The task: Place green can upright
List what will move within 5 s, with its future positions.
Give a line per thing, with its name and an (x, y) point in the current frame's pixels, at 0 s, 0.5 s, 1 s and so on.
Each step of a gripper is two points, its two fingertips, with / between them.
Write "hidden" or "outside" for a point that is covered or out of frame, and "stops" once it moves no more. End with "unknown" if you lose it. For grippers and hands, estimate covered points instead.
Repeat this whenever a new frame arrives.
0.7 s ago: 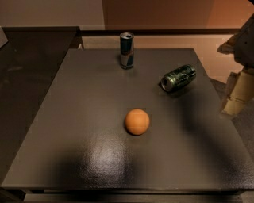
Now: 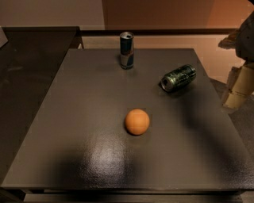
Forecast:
green can: (179, 78) (179, 78) (179, 78) (179, 78) (179, 78) (179, 78) (179, 78) (181, 80) (181, 78) (181, 74) (180, 67)
robot gripper: (227, 111)/(219, 45) (220, 106)/(206, 47) (212, 102)/(194, 49) (205, 99)/(183, 52) (199, 101)/(173, 58) (194, 102)/(168, 60) (192, 102)/(162, 64) (182, 97)/(165, 75) (178, 93)/(165, 76) (175, 88)/(165, 70) (171, 79)/(166, 60)

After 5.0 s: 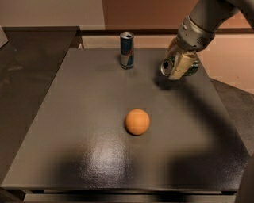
green can: (180, 67) (179, 65) (179, 63) (179, 62) (179, 62) (181, 65) (182, 67) (182, 68) (183, 70) (184, 71) (187, 72)
robot gripper: (171, 79)/(166, 60) (170, 73)/(167, 57) (169, 68)/(169, 53) (168, 63)/(170, 50) (169, 60)/(173, 48) (172, 61)/(176, 50) (174, 61)/(178, 51) (176, 61)/(179, 53) (177, 62)/(180, 54) (179, 66)/(183, 54) (185, 72)/(187, 52)

